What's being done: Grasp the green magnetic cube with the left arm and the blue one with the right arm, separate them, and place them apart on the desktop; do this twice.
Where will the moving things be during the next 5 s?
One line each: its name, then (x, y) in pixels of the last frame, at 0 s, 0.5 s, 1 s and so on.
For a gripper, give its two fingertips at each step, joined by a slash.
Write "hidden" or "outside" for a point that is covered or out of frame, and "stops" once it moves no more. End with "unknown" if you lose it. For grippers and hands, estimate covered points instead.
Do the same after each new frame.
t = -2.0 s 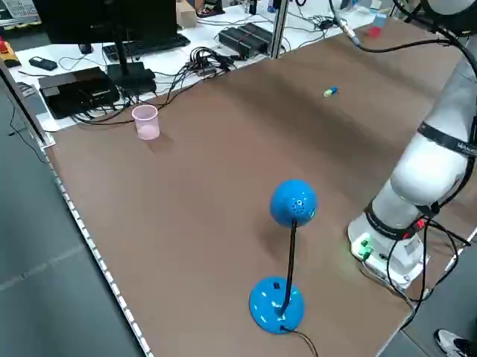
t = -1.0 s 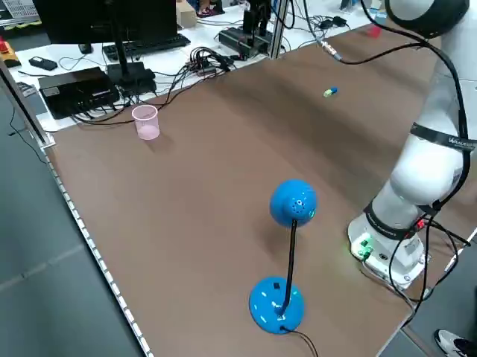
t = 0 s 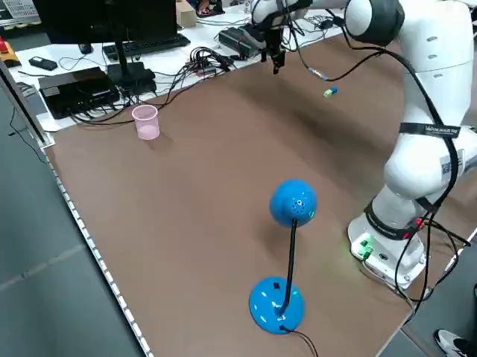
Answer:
left gripper: (263, 62)/(276, 74) (283, 70)/(297, 80) (303, 77)/(317, 87) (309, 83)/(323, 92) (315, 88)/(328, 97) (316, 89)/(329, 98) (318, 90)/(330, 98) (319, 91)/(331, 99) (320, 92)/(331, 99) stops
right gripper: outside outside outside outside (364, 52)/(375, 60) (355, 62)/(365, 69) (346, 72)/(356, 79) (337, 82)/(347, 89) (334, 84)/(343, 90) (332, 87)/(340, 92) (331, 88)/(338, 93)

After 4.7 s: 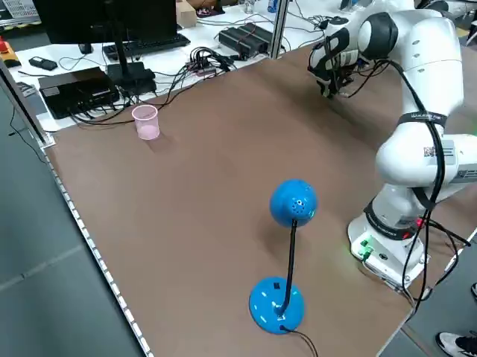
left gripper: (322, 94)/(331, 98) (323, 94)/(330, 98) (324, 95)/(329, 97) (324, 95)/(329, 97) (324, 95)/(329, 97) (324, 95)/(329, 97) (324, 95)/(329, 97) (324, 95)/(329, 97) (324, 95)/(329, 97) (322, 94)/(326, 96) (311, 89)/(315, 91)

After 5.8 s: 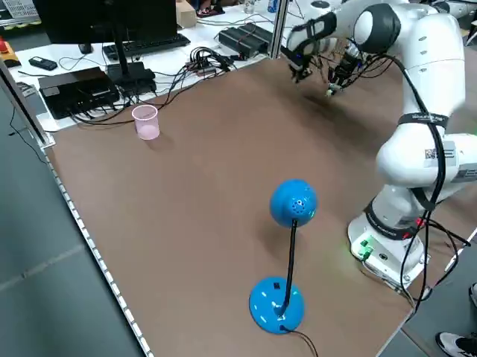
green magnetic cube: (295, 80) hidden hidden hidden (265, 69) stops
left gripper: (293, 80)/(297, 83) (284, 72)/(290, 76) (276, 63)/(283, 70) (280, 60)/(289, 69) (293, 60)/(304, 72) (303, 67)/(315, 79) (313, 77)/(324, 87) (322, 87)/(333, 94) (324, 90)/(335, 97) stops

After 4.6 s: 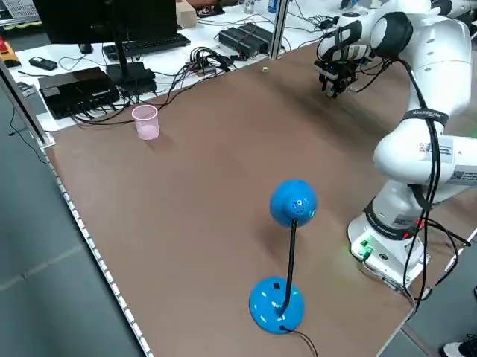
green magnetic cube: (329, 92) hidden hidden hidden hidden hidden (336, 116) (367, 147) hidden hidden hidden
left gripper: (323, 91)/(335, 97) (324, 92)/(334, 97) (325, 93)/(333, 97) (327, 93)/(333, 97) (328, 94)/(332, 97) (331, 105)/(335, 107) (333, 117)/(338, 118) (364, 148)/(370, 148) (350, 127)/(359, 129) (337, 107)/(348, 110) (323, 88)/(337, 94)
right gripper: (331, 89)/(336, 93) (331, 89)/(336, 93) (331, 89)/(336, 93) (331, 89)/(336, 93) (331, 89)/(336, 93) (331, 89)/(337, 93) (331, 88)/(338, 92) (335, 73)/(348, 82) (338, 69)/(350, 78) (340, 66)/(353, 75) (342, 64)/(355, 73)

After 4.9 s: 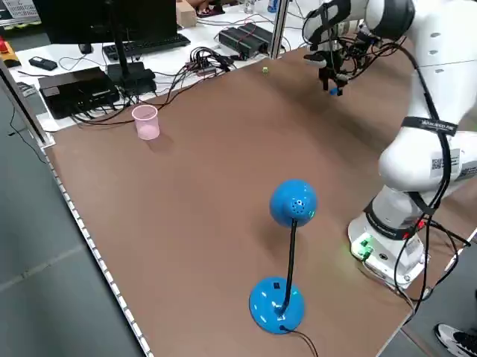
left gripper: (326, 90)/(340, 95) (312, 81)/(327, 89) (311, 80)/(326, 88) (318, 83)/(332, 92) (324, 87)/(337, 94) (325, 89)/(336, 94) (327, 91)/(335, 94) stops
right gripper: (342, 63)/(355, 72) (341, 66)/(354, 75) (341, 69)/(353, 78) (342, 72)/(354, 80) (343, 74)/(354, 82) (342, 76)/(353, 84) (341, 79)/(351, 86) (337, 83)/(345, 89) (334, 87)/(340, 91) stops

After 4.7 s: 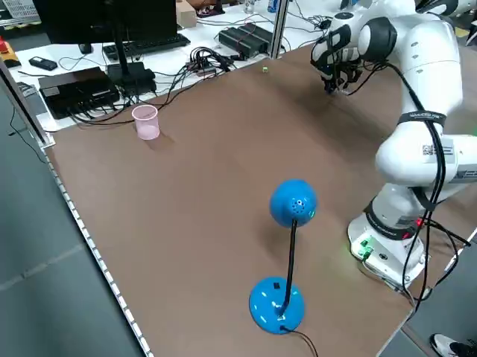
left gripper: (328, 91)/(332, 94) (329, 88)/(333, 91) (330, 85)/(334, 87) (330, 83)/(335, 86) (331, 84)/(335, 86) (331, 84)/(335, 86) (331, 84)/(335, 86) (334, 83)/(339, 85) (342, 81)/(347, 83) (350, 80)/(355, 82) (335, 65)/(343, 71)
right gripper: (333, 88)/(338, 91) (334, 85)/(338, 88) (335, 82)/(339, 85) (335, 80)/(340, 83) (335, 80)/(340, 83) (335, 80)/(340, 83) (336, 80)/(340, 83) (346, 81)/(351, 84) (371, 88)/(376, 89) (396, 94)/(402, 94) (400, 98)/(408, 100)

